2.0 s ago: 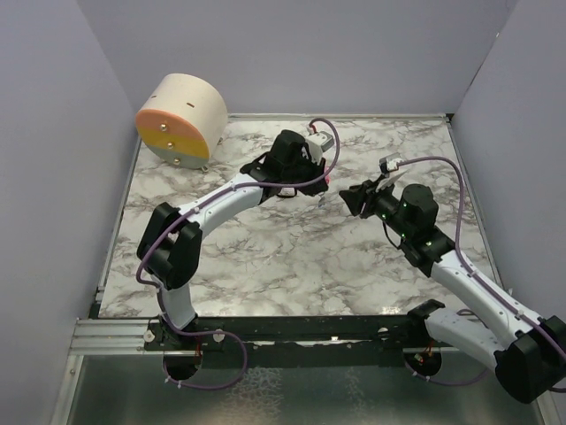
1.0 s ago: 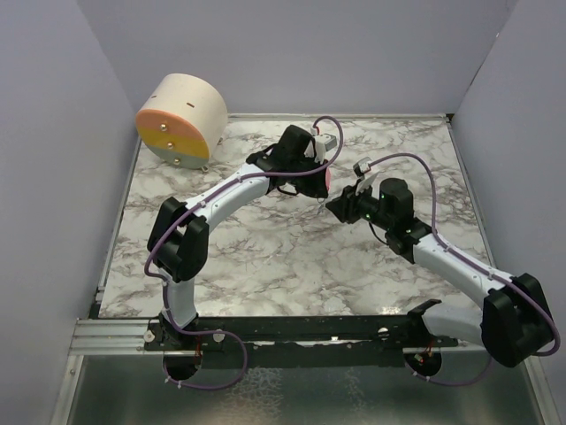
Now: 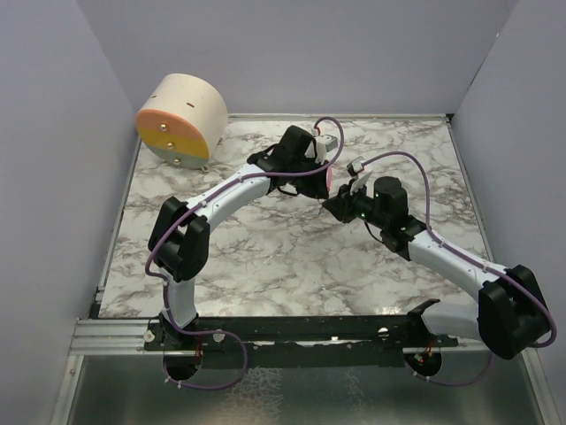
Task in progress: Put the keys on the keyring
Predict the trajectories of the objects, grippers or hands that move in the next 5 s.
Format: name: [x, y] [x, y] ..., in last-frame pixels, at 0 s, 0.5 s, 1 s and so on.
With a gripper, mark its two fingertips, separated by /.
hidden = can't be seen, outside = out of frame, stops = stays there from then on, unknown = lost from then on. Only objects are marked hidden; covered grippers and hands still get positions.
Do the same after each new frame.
keyring with pink strap: [328, 182] [329, 182] [331, 182] [332, 182] [333, 182] [333, 182] [333, 214] [333, 220] [329, 220] [318, 218] [317, 218]
blue-headed key: [321, 209] [322, 209] [326, 209] [330, 208] [333, 207] [336, 206] [339, 208] [335, 211] [329, 218] [319, 225] [319, 227]
robot's left gripper: [327, 196]/[328, 196] [328, 197]/[328, 197] [329, 195]/[329, 196] [331, 198]/[332, 199] [332, 199]/[333, 200] [332, 200]/[333, 200] [329, 199]/[335, 201] [313, 194]/[321, 195] [301, 192]/[309, 195] [293, 188]/[301, 192] [283, 191]/[291, 194]
robot's right gripper: [323, 204]/[325, 202] [323, 203]/[324, 202] [328, 200]/[329, 199] [335, 200]/[336, 199] [336, 198]/[337, 198] [336, 198]/[337, 197] [336, 196]/[338, 196] [336, 197]/[337, 196] [331, 196]/[332, 196] [326, 197]/[329, 195] [310, 214]/[318, 209]

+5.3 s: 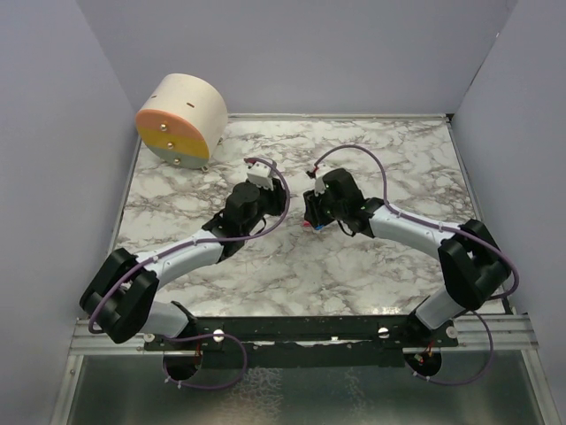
keyring with pink strap: [317, 219] [317, 219] [317, 219] [317, 219] [318, 218] [320, 218] [327, 206] [333, 194] [333, 190] [330, 190] [328, 191]
blue-headed key: [318, 228] [319, 227] [319, 227] [319, 227] [320, 226] [320, 226] [327, 224] [332, 221] [323, 210] stops
robot's left gripper: [279, 188]/[288, 190] [273, 189]/[282, 192] [272, 189]/[281, 191] [271, 189]/[280, 191] [271, 189]/[280, 191] [271, 190]/[280, 192] [272, 191]/[281, 193] [280, 191]/[289, 194] [289, 195]/[299, 201] [300, 198]/[310, 209] [307, 197]/[317, 210]
robot's right gripper: [306, 216]/[316, 211] [314, 212]/[329, 210] [319, 209]/[334, 209] [321, 210]/[335, 211] [323, 211]/[336, 212] [329, 208]/[331, 208] [332, 179]/[333, 179] [340, 175]/[341, 174] [343, 174]/[344, 173] [337, 172]/[338, 171] [333, 175]/[334, 174]

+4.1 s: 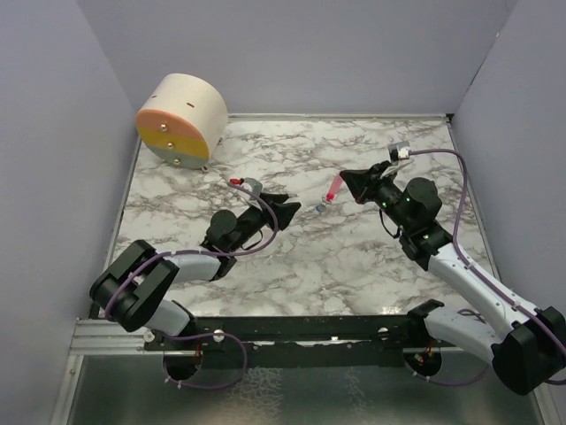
keyring with pink strap: [333, 189] [330, 190] [327, 191] [325, 191] [325, 191] [325, 191] [326, 190] [326, 189] [327, 188] [330, 178] [322, 184]
robot's left gripper: [290, 196]/[300, 203] [302, 198]/[313, 210] [308, 195]/[318, 209] [311, 195]/[320, 209] [314, 197]/[321, 209] [315, 195]/[322, 208] [314, 193]/[322, 208] [318, 188]/[324, 200] [319, 196]/[319, 196] [319, 184]/[319, 184] [321, 180]/[321, 180]
robot's right gripper: [342, 172]/[343, 171] [336, 172]/[337, 172] [332, 174]/[333, 173] [331, 175]/[332, 174] [332, 175]/[333, 175] [332, 176]/[333, 175] [333, 176]/[334, 175] [333, 176]/[334, 175] [338, 175]/[339, 174] [343, 174]/[345, 173] [348, 182]/[361, 176]

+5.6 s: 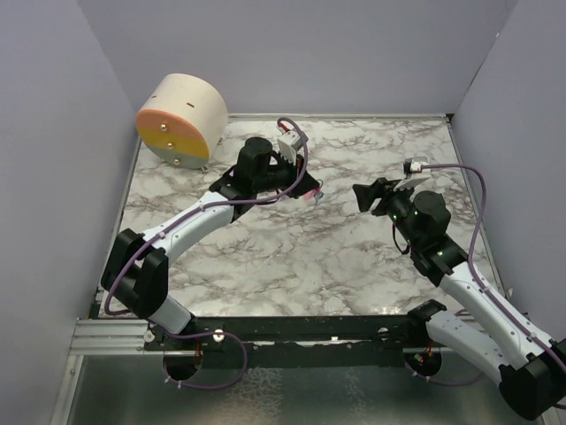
keyring with pink strap: [312, 192] [319, 206] [324, 209] [326, 210] [325, 208] [328, 206] [333, 199] [339, 189] [343, 183] [338, 202] [324, 202]
blue-headed key: [318, 197] [317, 201] [320, 204] [321, 206] [320, 208] [325, 207] [330, 203] [335, 197] [340, 193] [336, 208] [322, 208]
robot's left gripper: [319, 184]/[319, 184] [319, 187]/[319, 187] [324, 192]/[324, 192] [326, 195]/[326, 195] [327, 194]/[327, 194] [327, 193]/[327, 193] [334, 190]/[334, 190] [338, 189]/[338, 189] [335, 197]/[335, 197] [335, 201]/[335, 201] [321, 205]/[321, 205]
robot's right gripper: [355, 185]/[374, 182] [332, 196]/[341, 192] [324, 200]/[329, 197] [324, 199]/[328, 197] [324, 199]/[327, 198] [329, 196]/[330, 196] [339, 191]/[340, 191] [343, 187]/[344, 186] [348, 177]/[349, 176] [349, 172]/[351, 170] [346, 172]/[361, 167]

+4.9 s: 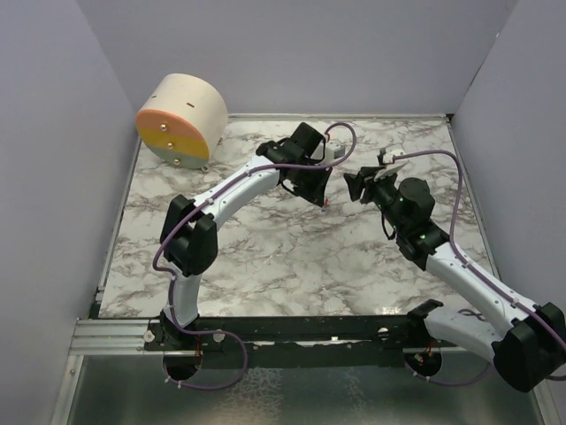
keyring with pink strap: [325, 202] [321, 203] [318, 210] [315, 220] [315, 227] [317, 231] [318, 235] [320, 238] [323, 237] stops
blue-headed key: [323, 208] [318, 211] [315, 218] [312, 228] [312, 235] [315, 238] [316, 242] [318, 245] stops
robot's left gripper: [322, 205]/[322, 205] [317, 207]/[317, 207] [311, 222]/[311, 222] [309, 219]/[310, 219] [306, 230]/[306, 230] [306, 246]/[306, 246] [312, 244]/[312, 244] [312, 245]/[312, 245] [317, 244]/[318, 244] stops
robot's right gripper: [346, 173]/[361, 167] [340, 168]/[356, 163] [343, 196]/[357, 189] [334, 213]/[345, 204] [329, 223]/[338, 213] [325, 228]/[332, 217] [322, 234]/[328, 222] [320, 237]/[325, 226] [320, 235]/[323, 227] [321, 234]/[322, 231] [321, 235]/[321, 234]

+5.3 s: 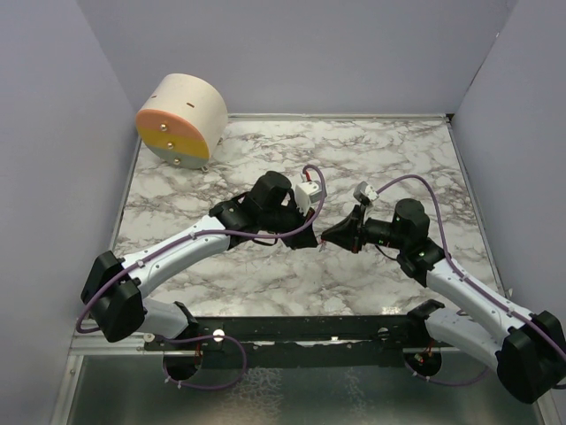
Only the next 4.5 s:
robot's left gripper: [318, 245]/[318, 245] [320, 247]/[320, 247] [320, 245]/[320, 246] [318, 243]/[318, 244] [318, 242]/[318, 243] [318, 241]/[318, 241] [320, 233]/[323, 237] [305, 224]/[310, 230] [302, 222]/[307, 227] [306, 215]/[310, 220]
robot's right gripper: [321, 235]/[321, 234] [320, 237]/[322, 232] [320, 236]/[322, 231] [321, 234]/[321, 233] [320, 235]/[321, 232] [321, 235]/[321, 234] [321, 235]/[322, 234] [325, 232]/[325, 231] [326, 227]/[327, 226] [327, 224]/[327, 223]

